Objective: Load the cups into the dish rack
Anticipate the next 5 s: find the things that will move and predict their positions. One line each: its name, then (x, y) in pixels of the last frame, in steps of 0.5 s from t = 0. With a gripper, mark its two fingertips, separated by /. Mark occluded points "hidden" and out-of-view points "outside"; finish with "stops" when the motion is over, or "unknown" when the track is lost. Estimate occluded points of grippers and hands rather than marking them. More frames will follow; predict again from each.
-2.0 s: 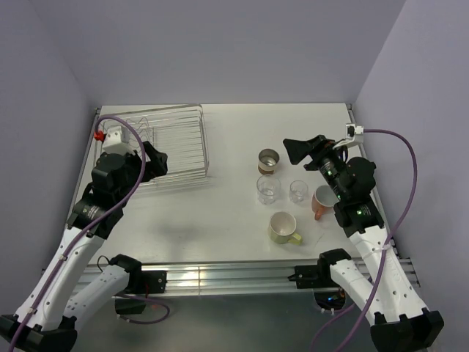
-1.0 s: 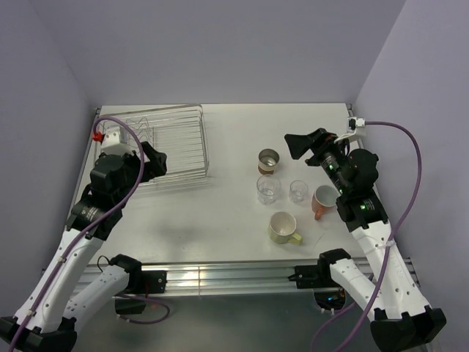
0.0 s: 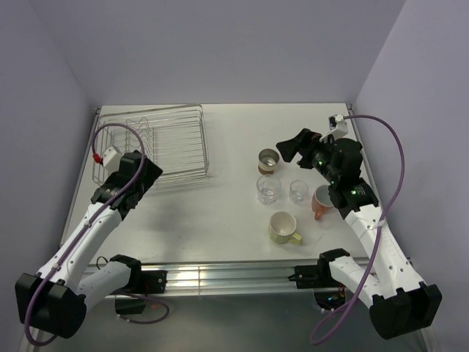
large clear glass: (268, 189) (268, 189) (268, 189) (267, 189) (266, 189) (256, 181) (233, 164) (211, 146) (200, 140) (195, 137) (193, 136)
robot's left gripper: (138, 186)/(155, 168) (203, 171)/(225, 166) (244, 186)/(266, 187) (247, 182)/(264, 183) (252, 187)/(256, 187) (252, 187)/(254, 187) (234, 160)/(236, 160) (205, 145)/(206, 145) (201, 137)/(200, 136) (200, 136)/(199, 136) (199, 135)/(197, 134)
robot's right gripper: (278, 144)/(298, 148) (281, 144)/(302, 150) (286, 146)/(308, 152) (289, 147)/(312, 153) (290, 147)/(313, 154) (292, 145)/(314, 152) (286, 143)/(308, 148) (239, 140)/(252, 135) (212, 135)/(221, 128) (197, 143)/(206, 136) (195, 139)/(202, 135)

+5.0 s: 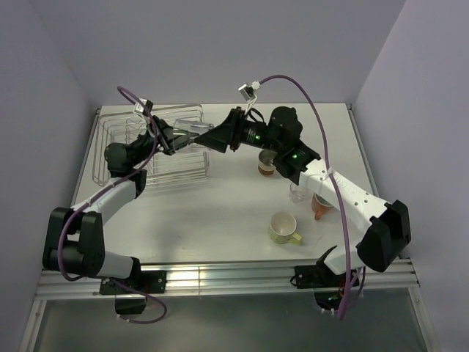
large clear glass: (193, 136) (188, 111) (188, 112) (188, 139) (186, 148) (189, 152) (191, 153) stops
robot's left gripper: (199, 135)/(197, 133) (165, 111)/(170, 104) (134, 130)/(147, 118) (136, 143)/(150, 133) (137, 146)/(152, 137) (139, 150)/(153, 140) (140, 152)/(155, 143) (141, 152)/(156, 143) (143, 154)/(158, 145) stops
robot's right gripper: (195, 139)/(202, 135) (190, 113)/(204, 111) (184, 111)/(202, 110) (181, 145)/(198, 136) (180, 152)/(195, 141) (183, 158)/(199, 147) (187, 162)/(201, 149) stops

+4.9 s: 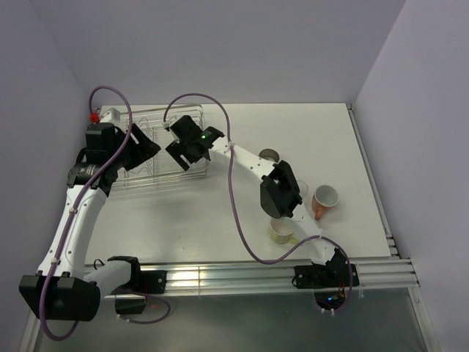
cream metal cup with brown band: (268, 161) (268, 161) (268, 161) (268, 161) (268, 161) (268, 161) (268, 161) (267, 157) (245, 131) (212, 128) (196, 132)
robot's left gripper: (144, 156)/(159, 147) (143, 156)/(159, 147) (143, 156)/(159, 147) (143, 155)/(158, 146) (143, 158)/(159, 149) (143, 159)/(159, 150) (144, 160)/(159, 151) (145, 160)/(162, 150) (162, 145)/(172, 137) (170, 134)/(172, 133) (171, 138)/(174, 136)
robot's right gripper: (185, 165)/(201, 150) (183, 159)/(200, 144) (190, 136)/(211, 123) (260, 144)/(279, 142) (255, 155)/(264, 153) (255, 162)/(262, 160) (258, 161)/(264, 161) (263, 160)/(263, 160) (240, 124)/(240, 124) (211, 122)/(211, 122) (197, 126)/(197, 126)

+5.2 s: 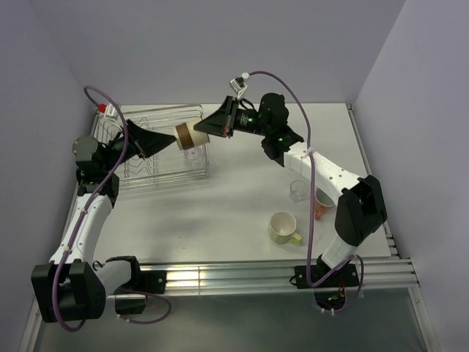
cream metal cup with brown band: (191, 134) (185, 133) (180, 133) (178, 133) (164, 118) (133, 104) (110, 115) (113, 126) (117, 136) stops
robot's left gripper: (171, 138)/(174, 137) (172, 140)/(176, 138) (173, 140)/(176, 138) (172, 139)/(175, 137) (164, 131)/(171, 128) (114, 105)/(129, 93) (104, 123)/(117, 111) (105, 132)/(119, 120) (109, 143)/(123, 132) stops
robot's right gripper: (194, 127)/(194, 127) (186, 127)/(186, 127) (181, 128)/(181, 128) (180, 126)/(180, 126) (186, 115)/(191, 119) (227, 108)/(238, 112) (244, 137)/(257, 139) (244, 142)/(257, 143) (243, 144)/(256, 146) stops

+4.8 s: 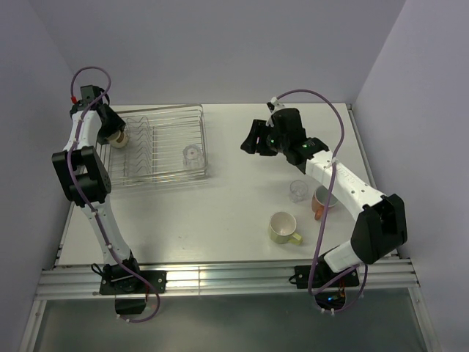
robot's left gripper: (108, 143)/(121, 131) (108, 143)/(121, 131) (108, 143)/(121, 131) (107, 143)/(120, 131) (107, 143)/(120, 131) (107, 143)/(119, 131) (106, 143)/(118, 131) (106, 142)/(118, 129) (107, 144)/(122, 127) (108, 144)/(123, 127) (102, 132)/(117, 113)

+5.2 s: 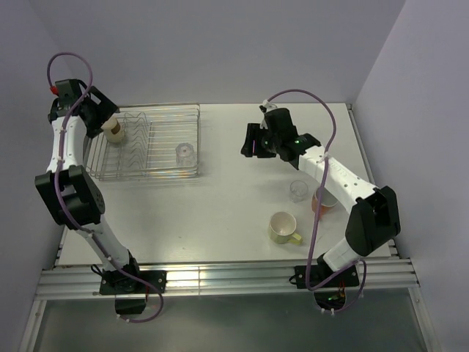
yellow-green mug: (284, 228) (284, 228) (284, 228) (284, 228) (282, 224) (264, 186) (246, 148) (233, 124) (231, 118) (230, 113) (228, 111)
robot's left gripper: (102, 129)/(118, 111) (132, 124)/(153, 111) (152, 146)/(174, 137) (154, 153)/(175, 145) (157, 155)/(178, 147) (164, 154)/(184, 147) (179, 125)/(191, 121) (192, 100)/(194, 114) (205, 102)/(204, 121) (219, 102)/(221, 123) (227, 105)/(231, 122)
robot's right gripper: (242, 152)/(255, 152) (261, 159)/(277, 158) (263, 206)/(278, 204) (265, 222)/(278, 220) (268, 226)/(271, 225) (265, 220)/(267, 220) (242, 142)/(244, 142) (235, 105)/(235, 106) (237, 101)/(237, 102) (236, 102)/(236, 102) (233, 102)/(232, 103)

